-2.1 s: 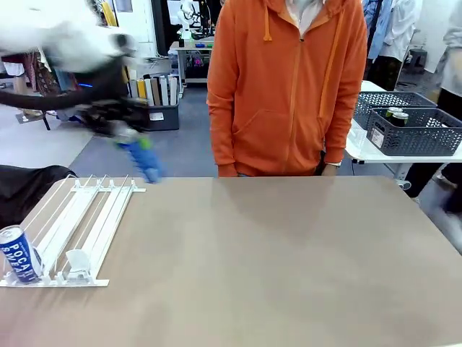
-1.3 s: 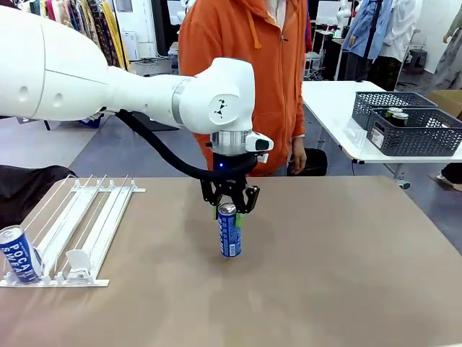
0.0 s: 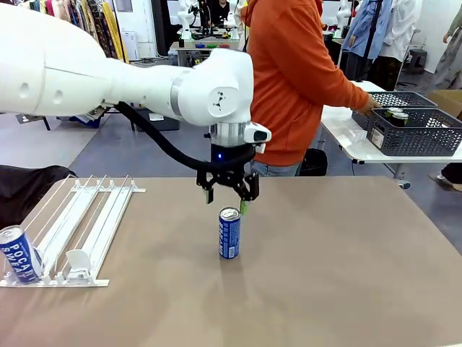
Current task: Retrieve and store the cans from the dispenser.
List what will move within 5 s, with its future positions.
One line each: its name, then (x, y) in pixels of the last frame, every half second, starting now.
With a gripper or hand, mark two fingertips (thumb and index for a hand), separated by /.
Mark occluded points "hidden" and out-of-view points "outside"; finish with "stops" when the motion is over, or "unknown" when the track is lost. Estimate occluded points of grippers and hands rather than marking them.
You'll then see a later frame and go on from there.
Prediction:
blue Pocari Sweat can: (230, 233) (230, 233) (230, 233) (230, 233) (230, 233) (230, 233) (230, 233) (230, 233) (230, 233) (230, 233) (252, 227)
dark gray plastic basket: (393, 111) (413, 67) (395, 144) (384, 200) (383, 219) (386, 223) stops
hand on the left: (377, 103)/(380, 108) (395, 73)/(396, 80) (349, 122)/(351, 136) (327, 156)/(328, 174) (320, 165)/(320, 184) (313, 164)/(314, 183) (269, 165)/(264, 170) (255, 170)/(250, 176) (244, 178)/(236, 184) (248, 199)/(228, 202) (265, 208)/(261, 220)
hand on the right: outside (367, 57)/(372, 64) (367, 111)/(378, 112) (376, 157)/(390, 156) (386, 168)/(396, 171) (393, 159)/(397, 170) (323, 166)/(334, 172) (319, 171)/(325, 177) (313, 175)/(317, 181) (304, 176)/(309, 181) (302, 175)/(307, 181)
robot's left gripper: (241, 215)/(212, 205) (209, 136)/(175, 142) (46, 108)/(25, 142) outside outside outside outside (3, 194)/outside (7, 192)/outside (26, 221)/outside (31, 234)/outside

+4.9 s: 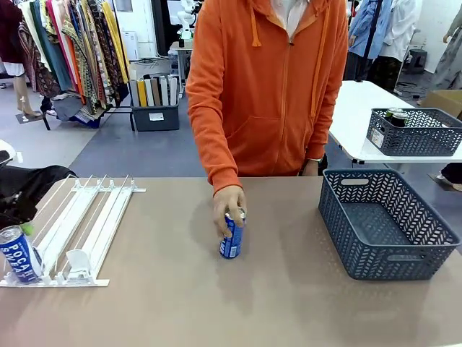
blue Pocari Sweat can: (232, 233) (332, 200) (372, 198) stops
blue Pocari Sweat can: (20, 254) (20, 255) (19, 256) (20, 254) (15, 238) (2, 194) (7, 187) (31, 176) (158, 202) (221, 223) (223, 234)
hand on the left: (244, 215)/(240, 226) (348, 183)/(342, 197) (393, 184)/(385, 198) (353, 174)/(344, 187) (261, 160)/(255, 165) (230, 174)/(227, 179) (232, 178)/(228, 184) (220, 178)/(215, 184) outside outside outside
hand on the right: (302, 176)/(307, 181) (302, 175)/(308, 179) (304, 174)/(309, 177) (308, 174)/(314, 179) (315, 175)/(319, 181) (316, 175)/(319, 181) (315, 176)/(319, 181) (305, 176)/(309, 181) (278, 176)/(283, 182) (272, 176)/(277, 182) (282, 176)/(287, 182)
robot's left gripper: (28, 233)/outside (37, 241)/outside (35, 246)/outside (28, 250)/(4, 252) (25, 238)/(0, 240) outside outside (22, 169)/outside (198, 195)/(178, 191) (232, 233)/(215, 225) (234, 234)/(215, 226)

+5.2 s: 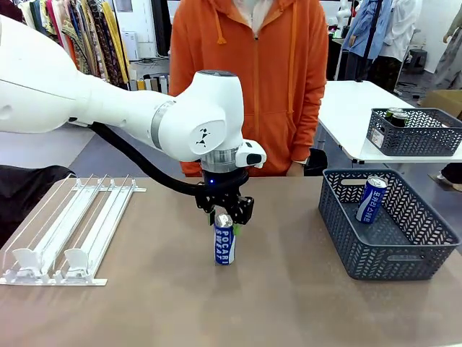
blue Pocari Sweat can: (224, 239) (224, 239) (224, 239) (274, 204) (336, 161) (346, 199) (344, 198) stops
hand on the left: outside outside (246, 175)/(234, 184) (288, 157)/(277, 169) (341, 135)/(331, 149) (364, 192)/(350, 203) (290, 167)/(282, 175) (251, 164)/(245, 170) (235, 176)/(231, 181) (271, 162)/(266, 168) (319, 165)/(318, 189)
hand on the right: (287, 176)/(292, 182) (309, 178)/(313, 185) outside outside outside outside outside outside outside (324, 168)/(336, 173) (377, 167)/(390, 168)
robot's left gripper: (235, 233)/(214, 224) (240, 219)/(210, 207) (217, 154)/(184, 156) (69, 120)/(52, 151) (10, 164)/(4, 202) (10, 157)/(2, 195) stops

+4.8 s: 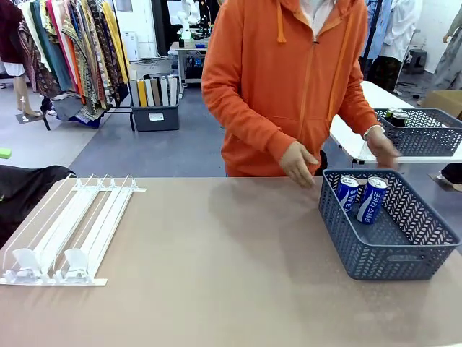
blue Pocari Sweat can: (372, 200) (366, 196) (340, 156) (365, 106) (373, 87) (372, 104) (375, 111) stops
blue Pocari Sweat can: (344, 197) (339, 195) (323, 158) (357, 107) (368, 83) (367, 100) (371, 107) stops
dark gray plastic basket: (386, 223) (382, 218) (356, 175) (388, 114) (388, 88) (380, 105) (386, 111) stops
hand on the left: (317, 162)/(313, 183) (323, 170)/(326, 197) (312, 147)/(318, 161) (365, 105)/(367, 116) (384, 85)/(382, 93) (371, 104)/(368, 111) (352, 119)/(349, 127) (313, 153)/(308, 162) outside outside outside
hand on the right: (381, 164)/(395, 168) (371, 171)/(382, 168) (334, 136)/(341, 132) (346, 94)/(351, 88) (349, 68)/(354, 63) outside outside (313, 151)/(319, 153) (283, 173)/(289, 177) (280, 175)/(286, 180) (277, 177)/(283, 183)

